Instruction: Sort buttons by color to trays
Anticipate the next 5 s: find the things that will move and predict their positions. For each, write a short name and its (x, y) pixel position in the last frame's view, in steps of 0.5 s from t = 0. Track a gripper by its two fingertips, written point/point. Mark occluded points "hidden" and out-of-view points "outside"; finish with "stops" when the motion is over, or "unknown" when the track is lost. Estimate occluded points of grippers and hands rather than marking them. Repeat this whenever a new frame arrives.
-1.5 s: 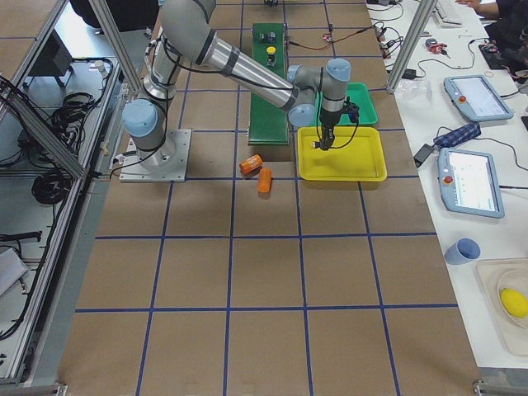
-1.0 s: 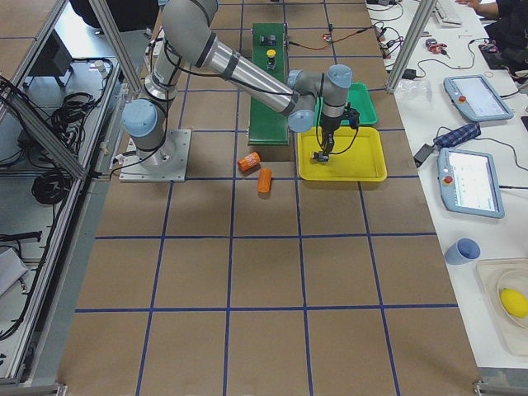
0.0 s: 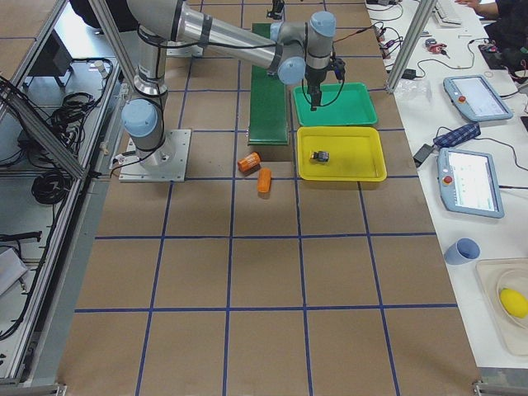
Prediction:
yellow push button: (271, 67) (271, 69) (271, 72) (271, 76) (271, 79) (275, 82) (293, 93) (315, 108) (332, 126) (331, 149) (331, 149)
green push button: hidden hidden (267, 51) (267, 54) (267, 57) (267, 60) hidden hidden hidden hidden (267, 76)
green push button: (274, 14) hidden hidden hidden hidden hidden hidden hidden (273, 44) (272, 47) hidden
robot's left gripper: (275, 16)/(276, 20) (272, 26)/(273, 30) (274, 18)/(276, 25) outside outside outside outside outside stops
robot's right gripper: (311, 95)/(314, 111) (290, 72)/(290, 87) (279, 62)/(277, 76) (274, 61)/(272, 75) (273, 68)/(271, 81) (277, 79)/(276, 85) (292, 80)/(292, 85) (323, 101)/(324, 107) (334, 119)/(335, 125) (327, 114)/(329, 128) (311, 99)/(313, 114)

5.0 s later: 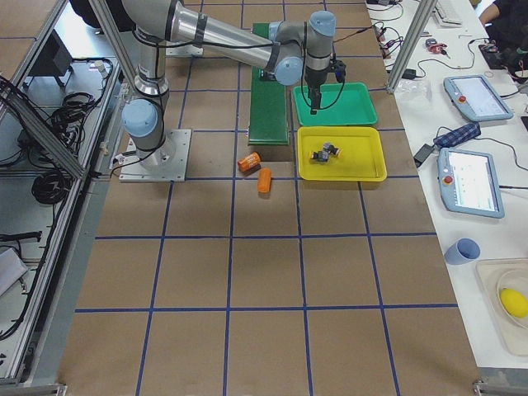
green push button: (267, 76) (267, 79) (267, 82) (266, 85) (266, 88) (266, 91) (271, 88) (285, 92) (303, 100) (318, 106) (318, 106)
green push button: hidden hidden hidden hidden hidden (273, 66) (273, 68) (273, 70) (273, 73) (273, 76) (273, 80)
robot's right gripper: (311, 100)/(314, 114) (289, 81)/(290, 95) (275, 72)/(276, 85) (272, 78)/(272, 91) (272, 80)/(272, 94) (272, 86)/(272, 97) (275, 89)/(275, 94) (300, 85)/(300, 91) (322, 94)/(322, 100) (321, 92)/(322, 104) (298, 77)/(298, 91)

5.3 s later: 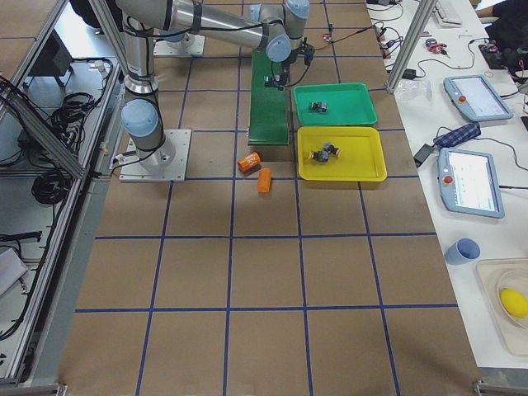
green push button: (273, 82) (276, 83) (279, 84) (282, 85) (306, 94) (331, 103) (330, 108) (329, 112) stops
robot's right gripper: (282, 77)/(280, 91) (274, 77)/(271, 91) (273, 82)/(271, 94) (281, 85)/(280, 90) (315, 89)/(315, 95) (328, 103)/(329, 110) (327, 97)/(328, 111) (316, 78)/(316, 93) (285, 54)/(284, 69) (265, 54)/(266, 69) (268, 59)/(267, 75)

